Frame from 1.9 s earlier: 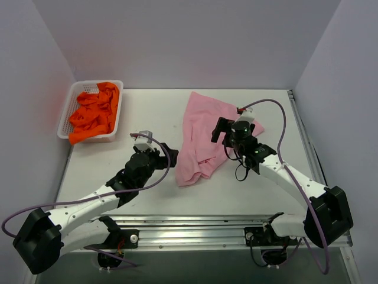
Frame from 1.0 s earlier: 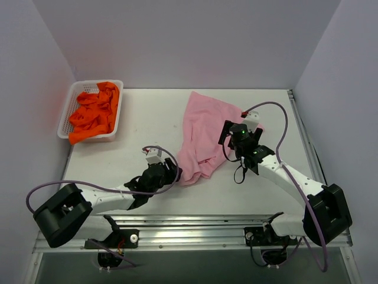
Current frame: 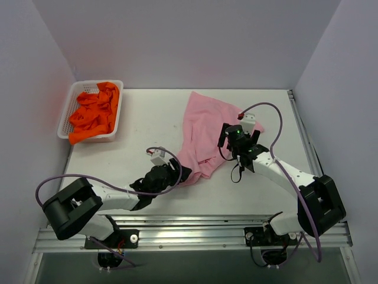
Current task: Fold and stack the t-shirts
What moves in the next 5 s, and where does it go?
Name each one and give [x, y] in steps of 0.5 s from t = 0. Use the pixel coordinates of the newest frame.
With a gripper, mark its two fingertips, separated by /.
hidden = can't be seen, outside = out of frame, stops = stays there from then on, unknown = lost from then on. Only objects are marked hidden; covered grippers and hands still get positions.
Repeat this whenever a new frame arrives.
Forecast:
pink t-shirt: [210, 134] [210, 135] [210, 135] [210, 135] [210, 135] [210, 135] [210, 135] [210, 135] [210, 136] [210, 136] [204, 145]
robot's left gripper: [183, 172]/[191, 169] [185, 176]/[192, 173] [180, 175]/[188, 172] [178, 179]/[186, 176] [178, 181]/[186, 178] [177, 175]/[186, 172] [177, 178]/[185, 175] [179, 180]/[187, 177] [181, 178]/[188, 175] [185, 174]/[185, 174] [159, 169]/[159, 169]
robot's right gripper: [224, 139]/[245, 143] [224, 140]/[245, 144] [224, 141]/[245, 145] [223, 141]/[244, 145] [223, 141]/[244, 145] [223, 141]/[244, 145] [223, 142]/[244, 146] [223, 142]/[244, 146] [222, 142]/[243, 146] [223, 143]/[242, 146] [190, 113]/[211, 116]

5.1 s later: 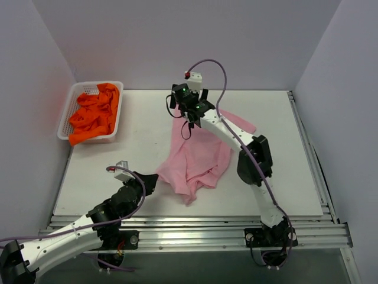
pink t-shirt: [202, 149] [202, 149] [202, 149] [200, 151] [202, 157] [198, 162] stops
robot's left gripper: [157, 173]/[157, 173] [156, 177]/[156, 177] [155, 178]/[155, 178] [152, 179]/[152, 179] [150, 180]/[150, 180] [147, 179]/[147, 179] [151, 182]/[151, 182] stops
robot's right gripper: [178, 100]/[198, 103] [169, 117]/[187, 118] [165, 112]/[181, 113] [181, 115]/[182, 115] [199, 120]/[200, 120] [197, 112]/[213, 112] [189, 108]/[204, 108] [207, 115]/[220, 115] [209, 115]/[217, 116] [214, 118]/[218, 118] [217, 119]/[218, 119]

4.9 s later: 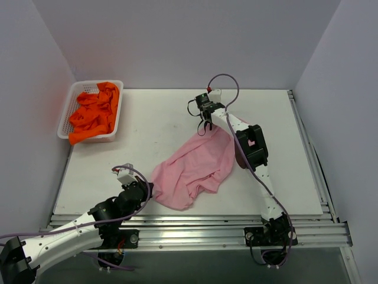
pink t-shirt: [200, 163] [201, 165] [188, 164] [205, 153] [215, 171] [205, 164] [198, 157] [197, 156] [197, 156] [197, 156] [201, 156]
robot's left gripper: [152, 183]/[152, 183] [148, 178]/[148, 178] [132, 165]/[132, 165] [121, 147]/[121, 147] [76, 138]/[76, 138] [150, 109]/[150, 109] [145, 94]/[157, 91] [147, 104]/[159, 102] [164, 116]/[171, 114] [167, 120]/[172, 119] [166, 118]/[166, 118]
robot's right gripper: [216, 119]/[218, 119] [226, 107]/[227, 108] [240, 105]/[242, 106] [306, 113]/[307, 112] [307, 84]/[309, 83] [246, 106]/[248, 106] [250, 97]/[267, 105] [253, 111]/[269, 119] [257, 136]/[258, 136] [250, 143]/[251, 143] [255, 148]/[256, 148]

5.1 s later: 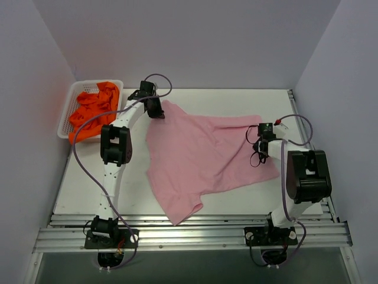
pink t-shirt: [202, 156] [198, 154] [192, 154] [192, 154] [195, 152] [201, 146] [202, 145] [205, 144] stops
robot's left gripper: [163, 117]/[164, 117] [151, 114]/[153, 113] [139, 88]/[154, 82] [145, 130]/[161, 125] [149, 132]/[165, 128] [146, 133]/[163, 129] [140, 132]/[158, 127] [140, 128]/[158, 124] [127, 124]/[146, 118] [143, 175]/[160, 171] [155, 204]/[171, 201]
robot's right gripper: [259, 150]/[260, 151] [268, 163]/[269, 164] [252, 121]/[262, 130] [224, 110]/[225, 110] [230, 110]/[231, 111] [241, 103]/[242, 104] [243, 103]/[244, 104] [247, 104]/[249, 106] [240, 86]/[257, 99] [255, 131]/[273, 145] [266, 141]/[285, 156]

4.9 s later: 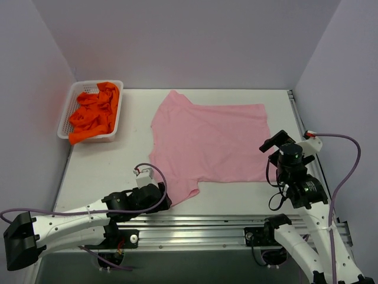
robot's left gripper: [154, 204]/[170, 201] [167, 202]/[179, 199] [172, 195]/[174, 195] [164, 186]/[165, 186] [162, 188]/[170, 185] [162, 201]/[171, 198] [167, 208]/[176, 205] [177, 203]/[178, 202] [174, 197]/[174, 197] [169, 196]/[169, 196] [167, 195]/[167, 195]
robot's right gripper: [266, 141]/[285, 156] [265, 143]/[284, 158] [249, 165]/[267, 177] [256, 172]/[271, 188] [270, 174]/[282, 191] [269, 173]/[281, 190] [269, 171]/[281, 187] [269, 170]/[281, 187] [267, 176]/[276, 189] [270, 176]/[276, 186] [274, 171]/[275, 174]

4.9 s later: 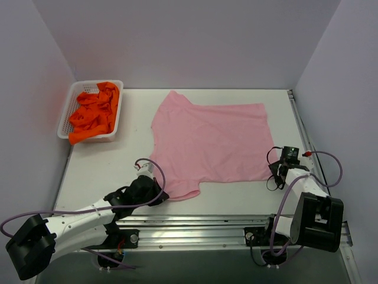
pink t-shirt: [207, 145] [208, 146] [209, 144] [209, 139] [210, 134] [211, 131] stops
robot's left gripper: [168, 196]/[168, 196] [165, 196]/[165, 196] [162, 186]/[162, 186] [161, 159]/[161, 159] [162, 134]/[162, 134] [152, 123]/[166, 116] [145, 112]/[159, 105] [153, 98]/[165, 92] [152, 113]/[164, 105] [163, 116]/[172, 113] [171, 132]/[176, 131]
robot's right gripper: [273, 171]/[276, 178] [274, 174]/[275, 175] [273, 177]/[274, 178] [271, 162]/[272, 163] [265, 146]/[267, 149] [261, 112]/[271, 129] [259, 94]/[272, 109] [231, 99]/[245, 109] [224, 108]/[237, 117] [239, 116]/[241, 117] [242, 128]/[242, 128]

